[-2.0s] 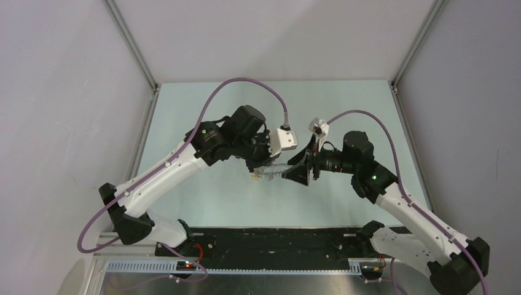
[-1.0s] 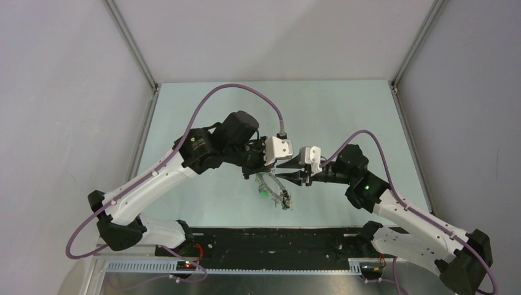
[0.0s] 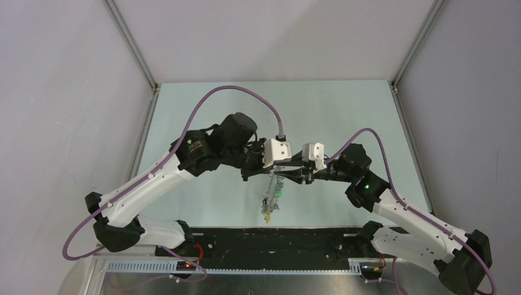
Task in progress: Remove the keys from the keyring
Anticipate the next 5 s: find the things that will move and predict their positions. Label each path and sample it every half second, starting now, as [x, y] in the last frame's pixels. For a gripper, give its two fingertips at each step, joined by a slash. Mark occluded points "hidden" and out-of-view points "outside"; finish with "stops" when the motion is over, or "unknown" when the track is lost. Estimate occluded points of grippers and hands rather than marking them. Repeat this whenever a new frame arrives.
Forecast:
large metal keyring with keys: [272, 192] [271, 186] [272, 189] [271, 188] [270, 184] [271, 191] [272, 191] [274, 185] [286, 182] [294, 189] [294, 185]
blue-headed key: hidden hidden hidden hidden hidden hidden hidden hidden [283, 161] [288, 173] [290, 170]
robot's left gripper: [270, 171]/[270, 171] [270, 171]/[270, 171] [270, 170]/[270, 170] [270, 170]/[270, 170] [270, 170]/[270, 170] [271, 171]/[271, 171] [271, 171]/[271, 171] [273, 171]/[273, 171] [282, 166]/[282, 166] [289, 176]/[289, 176] [293, 174]/[293, 174]
robot's right gripper: [274, 172]/[275, 165] [273, 176]/[274, 170] [273, 178]/[273, 172] [277, 180]/[277, 171] [274, 178]/[274, 171] [272, 177]/[272, 172] [271, 173]/[271, 173] [276, 175]/[276, 175] [290, 169]/[290, 169] [297, 177]/[297, 177] [295, 176]/[300, 171]

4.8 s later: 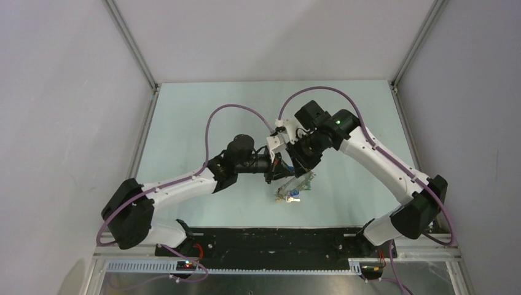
robot's right gripper: [296, 175]/[298, 174] [299, 168]/[302, 164] [294, 180]/[297, 172] [292, 172]/[295, 164] [294, 167]/[297, 160] [290, 170]/[292, 165] [287, 168]/[287, 168] [289, 170]/[289, 170] [290, 171]/[290, 171] [292, 174]/[296, 164] [302, 177]/[304, 172]

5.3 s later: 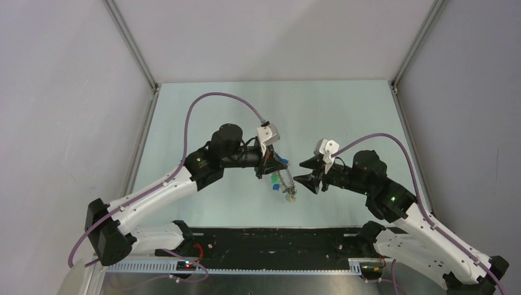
robot's left gripper: [287, 166]/[287, 166] [283, 169]/[283, 169] [281, 173]/[281, 173] [280, 174]/[280, 174] [281, 175]/[281, 175] [276, 169]/[276, 169] [277, 169]/[277, 169] [278, 166]/[278, 166] stops
robot's right gripper: [294, 177]/[299, 165] [290, 171]/[294, 161] [284, 173]/[287, 165] [281, 175]/[282, 169] [280, 172]/[280, 172] [282, 166]/[282, 166] [285, 162]/[285, 162] [287, 158]/[287, 158] [285, 157]/[285, 157] [283, 159]/[283, 159] [290, 156]/[290, 156]

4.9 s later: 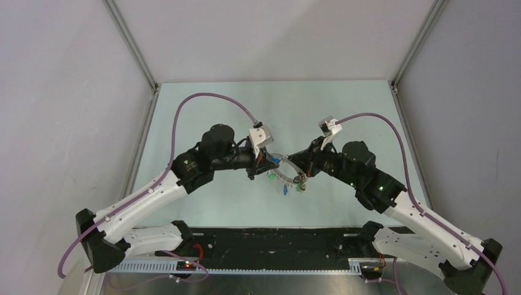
large metal keyring with keys: [285, 170] [285, 177] [280, 185] [274, 189] [279, 188] [285, 187] [280, 185] [278, 179] [281, 176] [285, 176] [286, 178]
blue-headed key: [277, 160] [276, 163] [276, 170] [275, 173] [274, 174] [272, 173] [272, 170] [274, 164] stops
robot's left gripper: [279, 165]/[279, 165] [278, 168]/[278, 168] [278, 174]/[278, 174] [277, 178]/[277, 178] [276, 179]/[276, 179] [274, 176]/[274, 176] [275, 175]/[275, 175] [277, 168]/[277, 168] [276, 166]/[276, 166] [277, 167]/[277, 167] [280, 171]/[280, 171]
robot's right gripper: [289, 156]/[289, 156] [287, 161]/[293, 155] [285, 179]/[288, 167] [279, 184]/[280, 169] [275, 180]/[276, 177] [280, 177]/[280, 177] [283, 169]/[283, 169] [285, 156]/[285, 156] stops

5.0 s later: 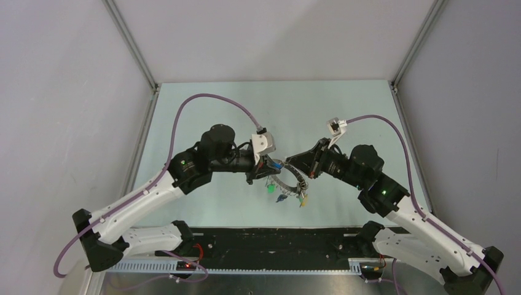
large metal keyring with keys: [286, 178] [286, 175] [284, 176] [284, 177] [282, 176] [278, 178] [272, 178] [270, 174] [270, 169] [265, 168] [264, 161]
blue-headed key: [278, 165] [279, 166] [280, 164] [279, 160] [275, 156] [271, 155] [267, 153] [265, 149] [262, 147] stops
robot's left gripper: [281, 171]/[281, 171] [282, 172]/[282, 172] [284, 171]/[284, 171] [282, 165]/[282, 165] [278, 161]/[278, 161] [273, 160]/[273, 160] [269, 155]/[269, 155] [269, 153]/[269, 153] [265, 151]/[265, 151] stops
robot's right gripper: [288, 157]/[288, 157] [286, 157]/[286, 157] [286, 155]/[286, 155] [283, 158]/[283, 158] [280, 160]/[280, 160] [277, 162]/[277, 162] [273, 172]/[279, 164] [275, 177]/[283, 163] [266, 175]/[278, 156] [257, 171]/[272, 154] [274, 166]/[287, 150]

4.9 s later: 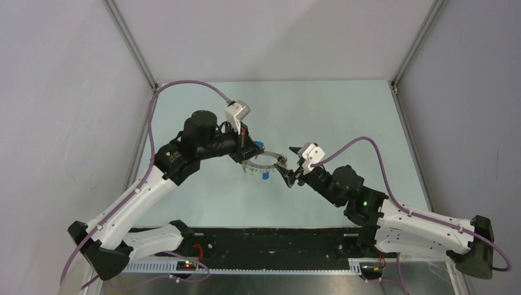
large metal keyring with keys: [264, 161] [265, 165] [262, 169] [268, 166] [267, 173] [258, 168] [262, 169] [263, 169] [265, 169] [266, 171] [262, 172]
blue-headed key: [259, 145] [260, 146] [260, 149] [260, 151] [260, 152] [259, 151] [258, 151] [259, 151] [259, 152] [261, 154] [262, 158]
robot's left gripper: [263, 149]/[263, 149] [263, 150]/[263, 150] [265, 155]/[265, 155] [263, 156]/[263, 156] [264, 158]/[264, 158] [263, 157]/[263, 157] [263, 157]/[263, 157] [263, 158]/[263, 158] [263, 157]/[263, 157] [265, 160]/[265, 160] [265, 164]/[265, 164]
robot's right gripper: [274, 164]/[288, 148] [265, 169]/[272, 155] [263, 157]/[265, 153] [268, 154]/[268, 154] [272, 159]/[272, 159] [270, 167]/[275, 157] [264, 166]/[268, 155] [260, 161]/[263, 154] [262, 157]/[262, 157] [266, 166]/[266, 166] [265, 174]/[266, 169]

